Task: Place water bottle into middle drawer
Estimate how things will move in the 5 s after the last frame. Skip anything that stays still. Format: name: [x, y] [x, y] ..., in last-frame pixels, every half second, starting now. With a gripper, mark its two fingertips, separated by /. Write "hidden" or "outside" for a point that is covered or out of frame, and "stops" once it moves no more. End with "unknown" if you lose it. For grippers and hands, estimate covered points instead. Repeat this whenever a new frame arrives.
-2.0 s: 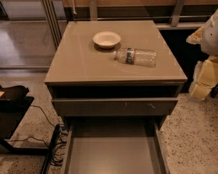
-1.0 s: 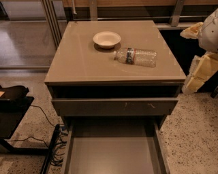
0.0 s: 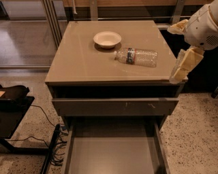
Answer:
robot gripper with yellow fingers: [168, 30]/[173, 82] [160, 30]/[163, 77] [153, 30]/[154, 72] [146, 31]/[145, 69] [141, 36]/[140, 70] [138, 41]/[136, 71] [136, 44]/[134, 71] [133, 50]/[131, 65] [133, 51]/[131, 64] [133, 51]/[132, 64] [137, 52]/[135, 66]

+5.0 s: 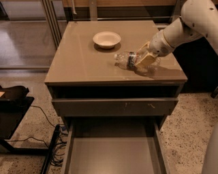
clear plastic water bottle: [138, 61] [143, 66] [147, 78] [148, 91] [148, 99] [140, 107] [132, 122] [133, 132] [133, 136] [132, 137] [131, 137]
robot gripper with yellow fingers: [137, 52]/[135, 66] [142, 57]/[141, 72] [146, 68]/[144, 85] [147, 81]/[144, 99] [146, 89]/[143, 107] [139, 97]/[136, 114] [132, 114]/[129, 128] [133, 125]/[130, 139] [133, 129]/[129, 143] [132, 130]/[129, 143] [131, 131]/[128, 144]

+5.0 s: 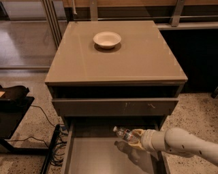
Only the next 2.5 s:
clear plastic water bottle: [131, 137] [130, 141] [128, 144] [126, 145] [126, 146] [126, 144]
robot gripper with yellow fingers: [131, 131]/[128, 144] [131, 136]/[127, 147] [129, 138]/[125, 150] [128, 139]/[124, 151] [127, 140]/[123, 152] [132, 133]/[124, 161]

